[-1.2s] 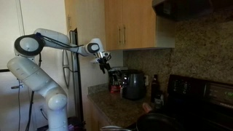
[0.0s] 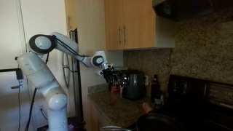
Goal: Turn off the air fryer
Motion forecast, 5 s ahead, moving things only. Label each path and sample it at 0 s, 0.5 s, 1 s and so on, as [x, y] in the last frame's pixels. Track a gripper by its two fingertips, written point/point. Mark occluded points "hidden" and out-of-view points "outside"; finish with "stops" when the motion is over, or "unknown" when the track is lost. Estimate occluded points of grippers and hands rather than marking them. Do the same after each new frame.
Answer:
robot gripper: [108, 83]/[114, 80] [112, 80]/[116, 78] [114, 77]/[116, 76] [110, 82]/[112, 81] [113, 82]/[114, 81] [117, 82]/[118, 80] [119, 81]/[119, 80] [120, 80]/[121, 79] [121, 80]/[122, 79] [122, 79]/[123, 78] [124, 80]/[124, 79]

